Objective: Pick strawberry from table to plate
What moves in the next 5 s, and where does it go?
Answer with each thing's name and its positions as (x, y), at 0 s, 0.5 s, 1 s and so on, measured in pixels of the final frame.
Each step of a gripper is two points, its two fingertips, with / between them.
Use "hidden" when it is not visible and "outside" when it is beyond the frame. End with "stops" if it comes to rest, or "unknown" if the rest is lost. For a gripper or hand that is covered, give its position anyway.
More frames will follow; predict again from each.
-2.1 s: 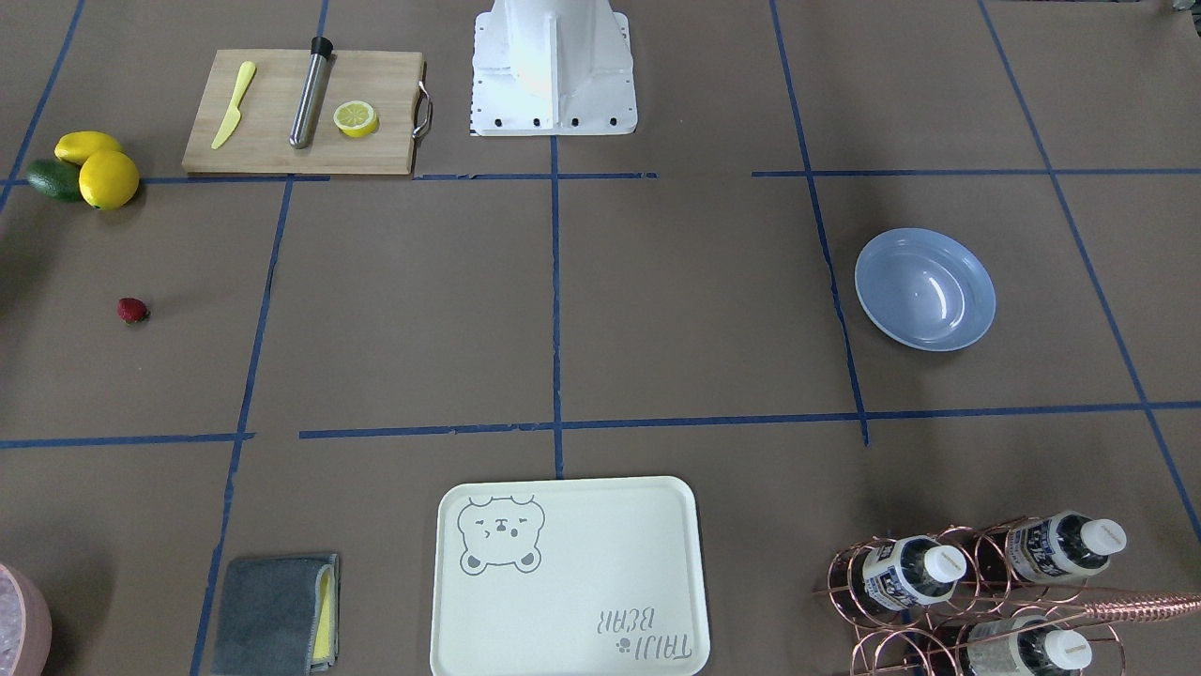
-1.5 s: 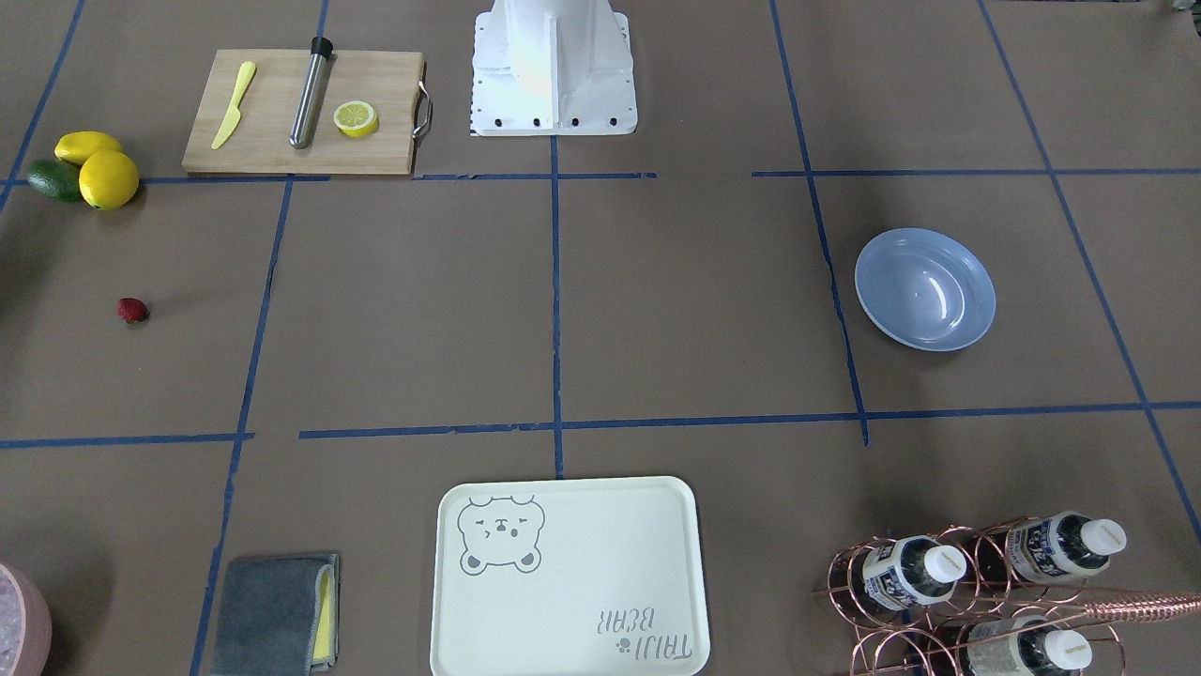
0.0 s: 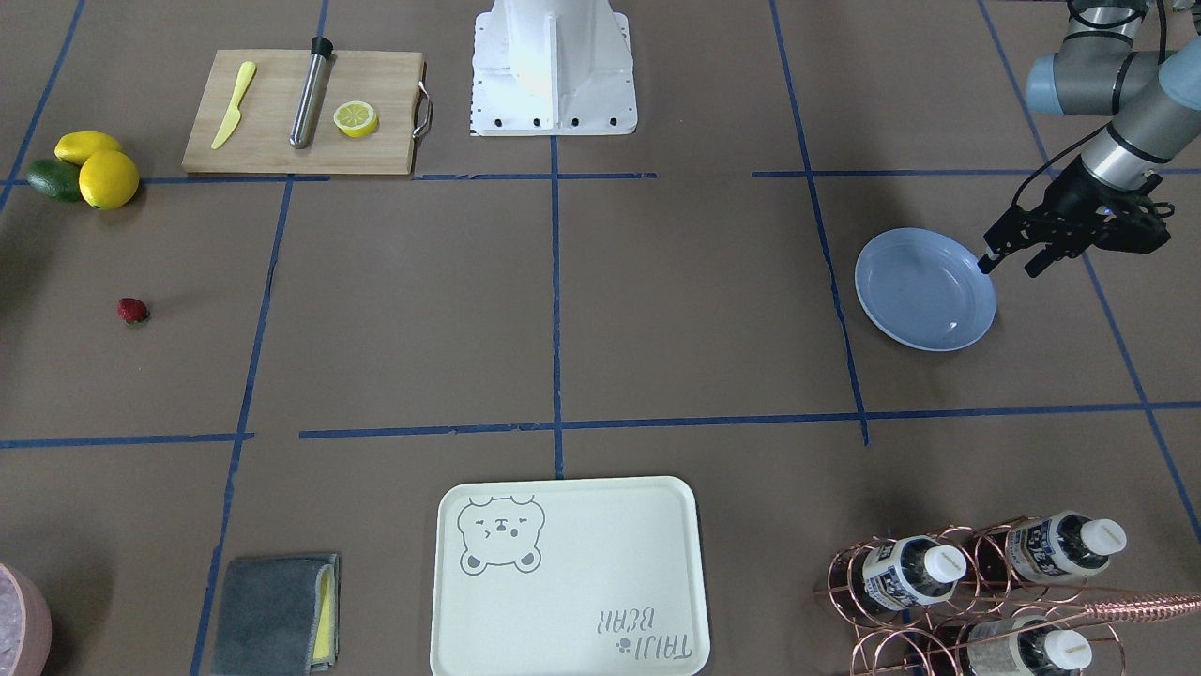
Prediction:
blue plate: (925, 289) (925, 289) (926, 289) (928, 288) (920, 282) (864, 290) (765, 316) (666, 309) (567, 294) (551, 299) (552, 302)
robot's left gripper: (1029, 274)/(982, 269) (1005, 284)/(965, 281) (1001, 289)/(970, 287) (993, 289)/(971, 287) (980, 284)/(975, 284) (973, 283)/(970, 282) (857, 309)/(854, 309) (653, 280)/(650, 281) (616, 271)/(613, 272) (632, 266)/(603, 271) (666, 249)/(610, 257)

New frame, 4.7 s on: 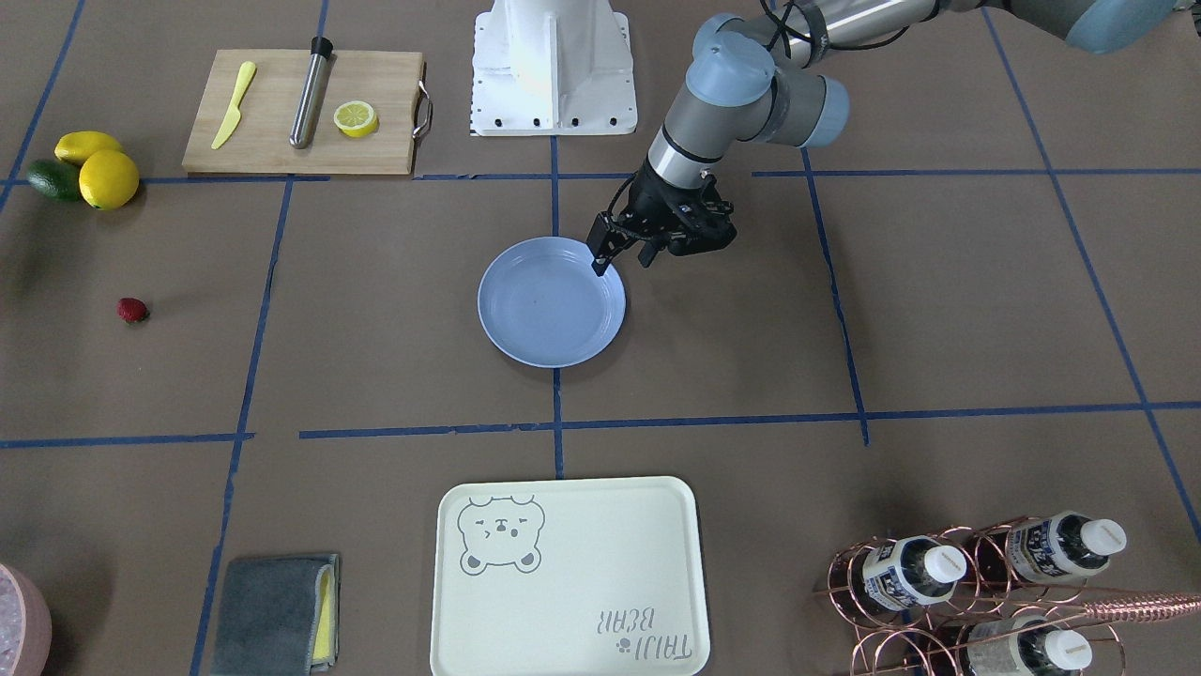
red strawberry: (133, 310) (133, 310) (133, 310) (133, 310) (133, 310) (132, 310) (130, 310) (143, 309) (199, 303) (255, 298) hidden
robot's left gripper: (635, 265)/(603, 270) (685, 246)/(626, 254) (757, 266)/(691, 276) (784, 275)/(716, 284) (791, 277)/(723, 287) (791, 278)/(724, 287) (790, 278)/(723, 287) (791, 278)/(723, 287) (803, 281)/(735, 290) (867, 298)/(794, 302) (952, 309)/(875, 308)
robot's right gripper: outside outside (82, 307)/(11, 312) (143, 306)/(76, 307) (158, 313)/(94, 314) (155, 320)/(113, 320) (150, 317)/(108, 317) (148, 317)/(114, 317) (154, 311)/(132, 312) (229, 305)/(205, 306) (418, 289)/(393, 289)

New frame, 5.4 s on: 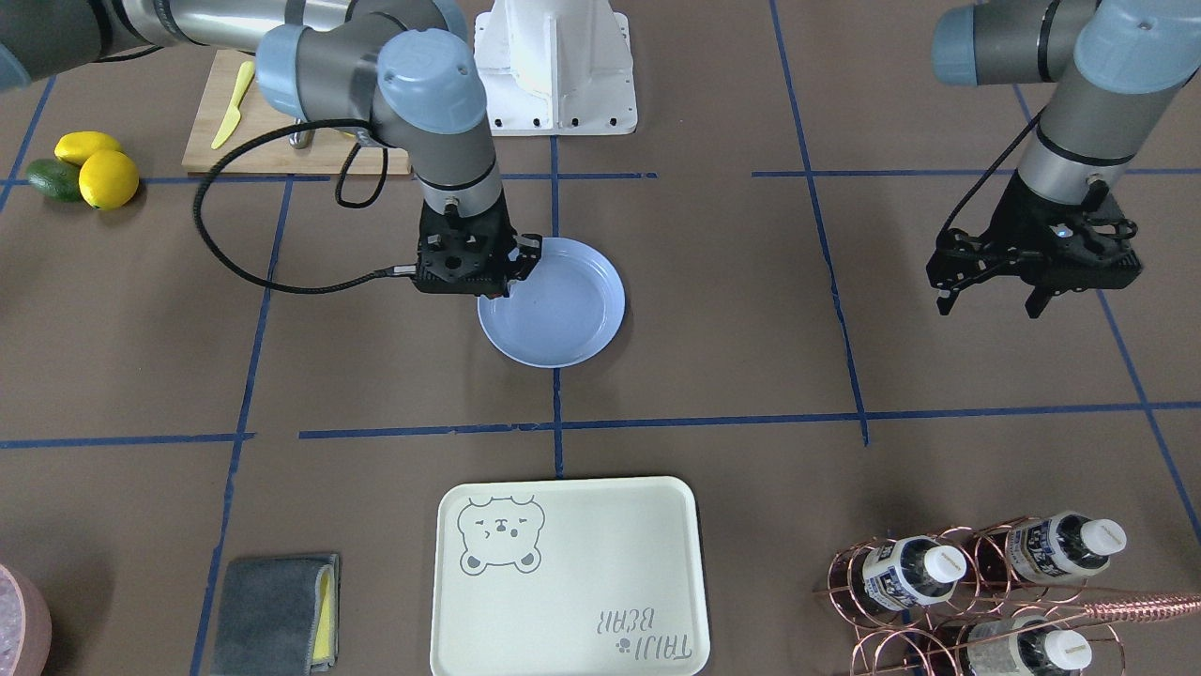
robot's left gripper: (1022, 313)/(940, 309) (1074, 316)/(989, 310) (1081, 318)/(997, 314) (1083, 326)/(999, 321) (1082, 330)/(999, 324) (1149, 341)/(1064, 333) outside/(1160, 325) outside/(1176, 304) outside/(1179, 299) stops
robot's right gripper: (502, 293)/(478, 293) (550, 308)/(527, 308) (557, 302)/(535, 302) (572, 300)/(530, 301) (559, 297)/(491, 298) (426, 293)/(347, 294) (188, 308)/(93, 319) outside outside outside outside

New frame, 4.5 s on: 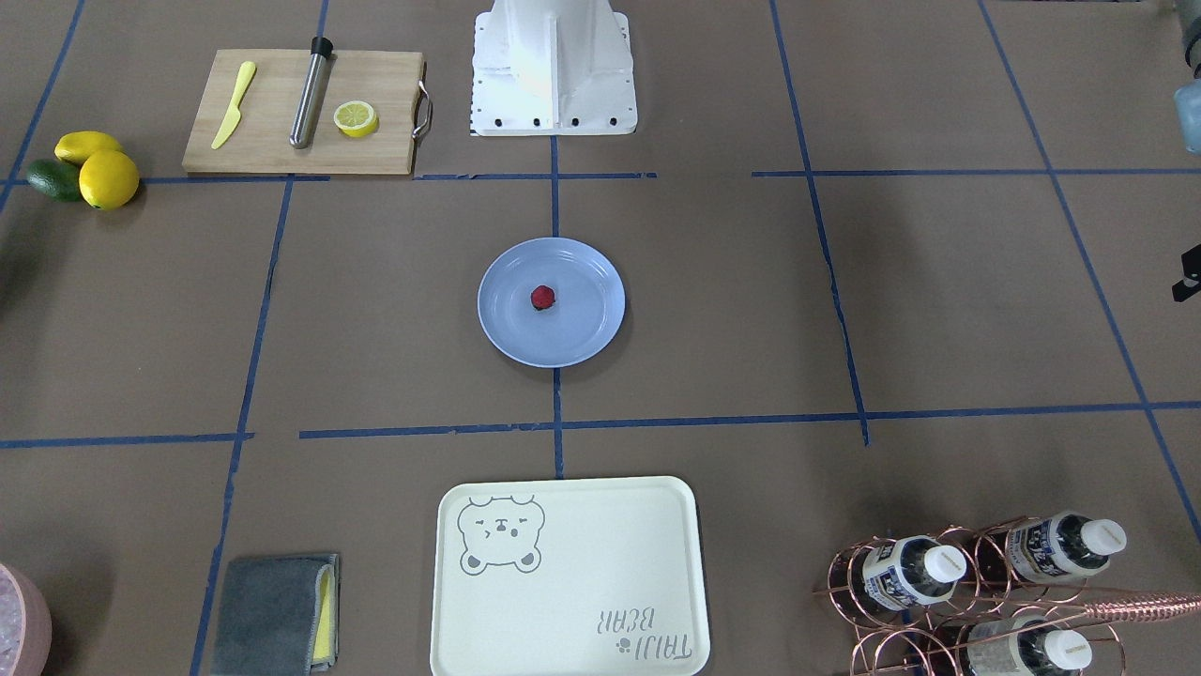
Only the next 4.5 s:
robot's left gripper: outside/(1179, 297) outside/(1178, 293) outside/(1188, 291) outside outside outside outside stops

